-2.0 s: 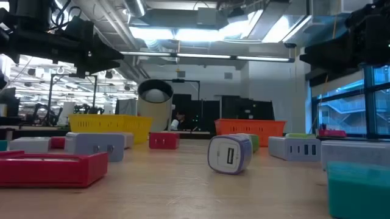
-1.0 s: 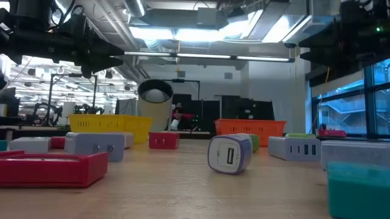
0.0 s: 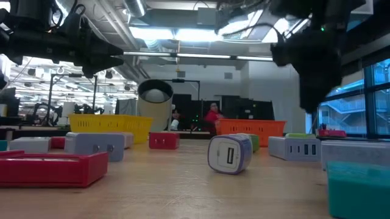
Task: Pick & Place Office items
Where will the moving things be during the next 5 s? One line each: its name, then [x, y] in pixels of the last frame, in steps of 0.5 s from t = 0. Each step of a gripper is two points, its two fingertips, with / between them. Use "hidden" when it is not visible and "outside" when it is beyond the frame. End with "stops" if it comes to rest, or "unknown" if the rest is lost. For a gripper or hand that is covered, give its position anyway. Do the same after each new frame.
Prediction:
small lime green box: [301, 141] [301, 141] [301, 141] [301, 141] [302, 140] [300, 126] [284, 74] [268, 63] [261, 75] [261, 90] [260, 105]
robot's right gripper: [305, 111]/[311, 115] [299, 122]/[311, 126] [293, 135]/[305, 135] [291, 149]/[302, 147] [296, 149]/[302, 148] [295, 137]/[300, 137] [275, 71]/[280, 76] [256, 63]/[261, 67] [254, 74]/[259, 78] [250, 87]/[255, 89] [253, 111]/[257, 112]

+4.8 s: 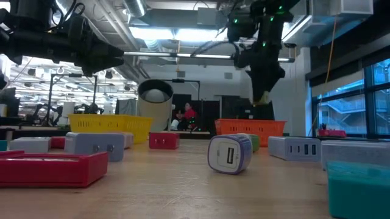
small lime green box: [261, 98] [258, 116] hidden hidden hidden hidden hidden hidden hidden hidden hidden
robot's left gripper: [124, 63]/[124, 55] [124, 64]/[124, 56] [124, 63]/[124, 55] [124, 64]/[124, 56] [124, 63]/[124, 55] [124, 51]/[124, 42] [125, 41]/[123, 30] [128, 46]/[127, 35] [124, 66]/[123, 58] [94, 84]/[77, 80] [84, 120]/[60, 121]
robot's right gripper: [257, 103]/[261, 103] [254, 121]/[258, 121] [255, 132]/[259, 133] [255, 136]/[260, 136] [250, 115]/[256, 117] [253, 49]/[260, 56] [270, 36]/[276, 49] [269, 33]/[273, 47] [270, 36]/[274, 48] [272, 40]/[276, 52] [274, 39]/[277, 51]

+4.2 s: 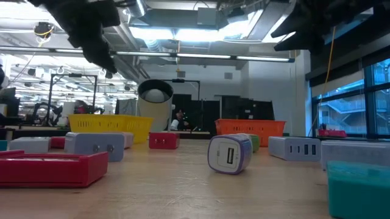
small red box: [71, 143] [70, 143] [70, 143] [69, 143] [66, 143] [63, 138] [81, 112] [125, 16] [121, 30] [118, 45] [114, 59]
white power adapter: [30, 147] [29, 147] [29, 147] [28, 147] [25, 147] stops
robot's left gripper: [114, 74]/[111, 67] [90, 97]/[69, 94] [84, 131]/[60, 134] [87, 139]/[63, 143] [82, 149]/[57, 153] [80, 141]/[62, 143] [99, 110]/[86, 110] [133, 17]/[129, 9] [122, 37]/[122, 32] [124, 45]/[124, 38] [120, 62]/[121, 57]
robot's right gripper: [271, 37]/[275, 50] [273, 39]/[276, 51] [274, 39]/[277, 51] [274, 39]/[277, 51] [273, 47]/[275, 58] [272, 47]/[275, 59] [273, 48]/[275, 58] [268, 36]/[269, 49] [266, 28]/[266, 43] stops

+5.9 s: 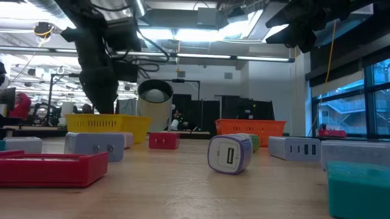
robot's left gripper: [113, 125]/[112, 124] [118, 123]/[117, 122] [117, 117]/[114, 115] [143, 75]/[132, 74] [148, 48]/[147, 44] [131, 46]/[130, 40] [127, 54]/[127, 45] [127, 54]/[127, 46] [127, 54]/[127, 46] [124, 60]/[127, 53] [126, 55]/[127, 46]
robot's right gripper: [266, 27]/[266, 42] [267, 28]/[267, 44] [268, 28]/[267, 43] [268, 27]/[268, 43] [282, 36]/[284, 45] [312, 62]/[315, 76] [304, 52]/[303, 67] [308, 50]/[293, 59] [296, 79]/[305, 94] [288, 94]/[309, 104] [271, 107]/[304, 118]

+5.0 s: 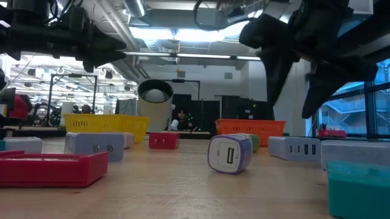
white multi-port USB charger: [294, 149] [292, 148] [288, 148] [288, 148] [288, 147] [287, 112] [292, 60] [296, 38] [275, 42] [253, 64] [248, 74]
robot's left gripper: [126, 55]/[127, 46] [126, 61]/[126, 53] [126, 63]/[125, 55] [126, 63]/[125, 55] [126, 64]/[125, 56] [126, 64]/[125, 56] [127, 40]/[123, 29] [127, 37]/[125, 27] [127, 40]/[126, 29] stops
robot's right gripper: [271, 107]/[304, 118] [271, 142]/[310, 150] [265, 144]/[302, 152] [271, 156]/[304, 160] [274, 156]/[301, 159] [273, 118]/[297, 125] [273, 45]/[286, 54] [291, 42]/[299, 50] [268, 40]/[273, 51] [246, 65]/[250, 76] [240, 70]/[245, 80]

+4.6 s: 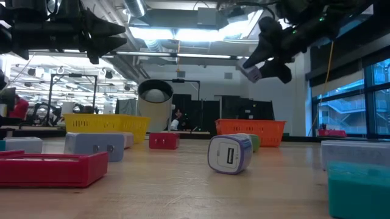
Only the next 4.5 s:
white multi-port USB charger: [249, 70] [247, 75] [243, 98] [240, 115] [239, 122] hidden hidden hidden hidden hidden
robot's right gripper: [243, 68]/[248, 79] [241, 74]/[247, 84] [240, 90]/[248, 97] [235, 122]/[243, 127] [235, 126]/[243, 130] [233, 123]/[243, 130] [237, 116]/[245, 119] [241, 65]/[245, 71] [261, 36]/[259, 49] [273, 27]/[280, 34]

